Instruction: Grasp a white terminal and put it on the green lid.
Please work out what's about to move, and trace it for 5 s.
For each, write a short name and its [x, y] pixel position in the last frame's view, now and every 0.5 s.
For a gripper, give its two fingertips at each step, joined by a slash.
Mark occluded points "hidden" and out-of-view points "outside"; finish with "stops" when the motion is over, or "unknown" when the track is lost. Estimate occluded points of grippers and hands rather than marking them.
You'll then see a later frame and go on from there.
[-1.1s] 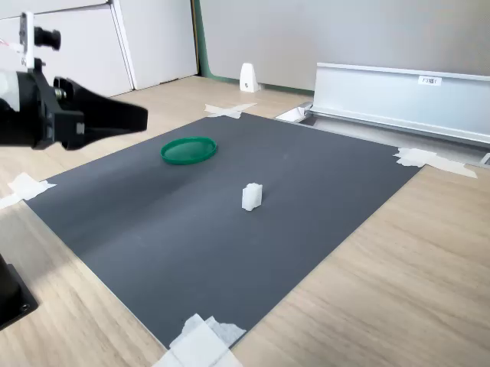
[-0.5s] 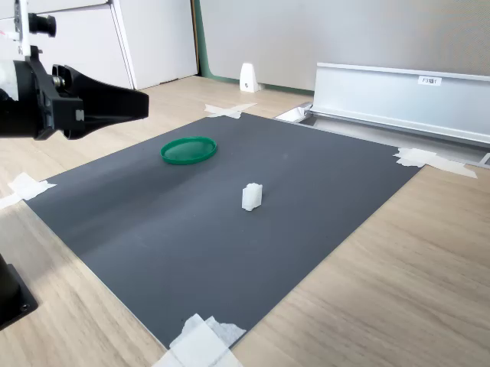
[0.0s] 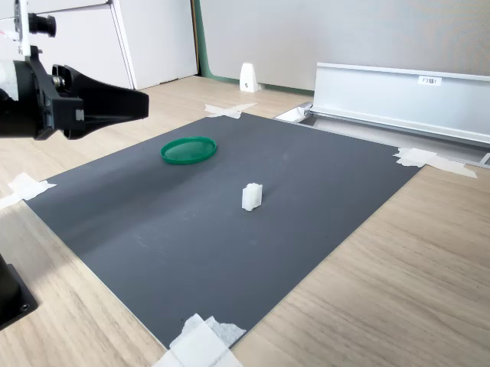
white terminal block: [252, 196] [252, 196] [252, 196] [252, 196] [252, 196] [252, 196] [252, 196] [252, 196] [252, 196] [247, 193] [223, 170]
gripper: [139, 102]/[139, 102] [139, 101]/[139, 101] [139, 102]/[139, 102] [151, 67]/[151, 67] [155, 112]/[155, 112] [176, 108]/[202, 110] [197, 125]/[244, 130] [215, 152]/[264, 164] [227, 180]/[275, 194] [240, 191]/[261, 198] [217, 156]/[224, 157]

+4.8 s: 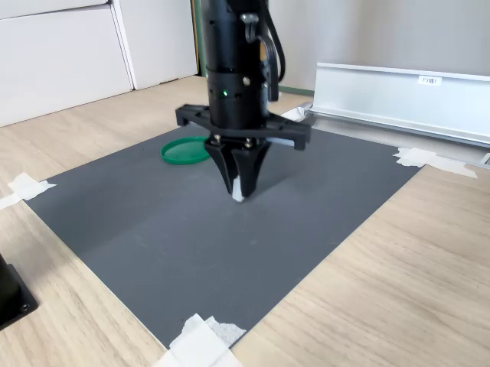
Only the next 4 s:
white terminal block: [240, 188] [197, 143] [184, 132] [195, 142] [202, 146] stops
gripper: [239, 184]/[246, 187] [180, 127]/[187, 128] [182, 130]/[188, 130] [165, 130]/[204, 130] [198, 95]/[229, 94] [198, 11]/[198, 11] [136, 83]/[136, 83] [123, 73]/[123, 73] [122, 74]/[123, 74]

